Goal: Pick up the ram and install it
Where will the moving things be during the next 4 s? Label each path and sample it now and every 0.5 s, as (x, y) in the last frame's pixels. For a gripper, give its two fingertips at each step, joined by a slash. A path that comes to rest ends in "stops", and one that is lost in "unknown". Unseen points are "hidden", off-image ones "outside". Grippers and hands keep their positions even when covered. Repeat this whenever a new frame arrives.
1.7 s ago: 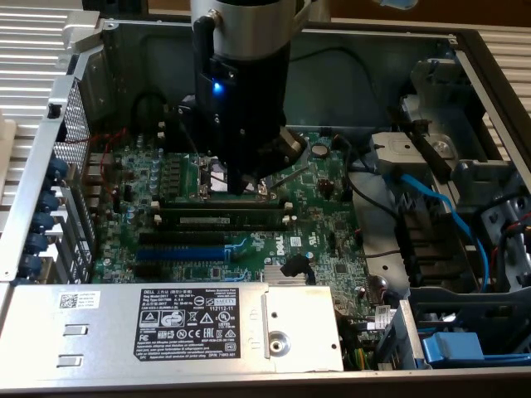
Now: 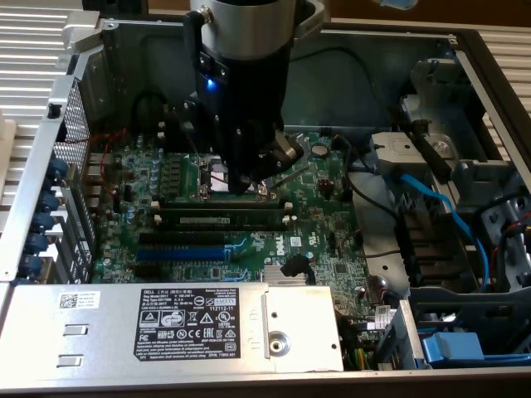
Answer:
gripper: (241, 189)/(241, 189) (241, 189)/(241, 189) (243, 187)/(243, 187) (251, 187)/(251, 186) (262, 186)/(262, 186) (275, 187)/(275, 187) (276, 189)/(276, 188) stops

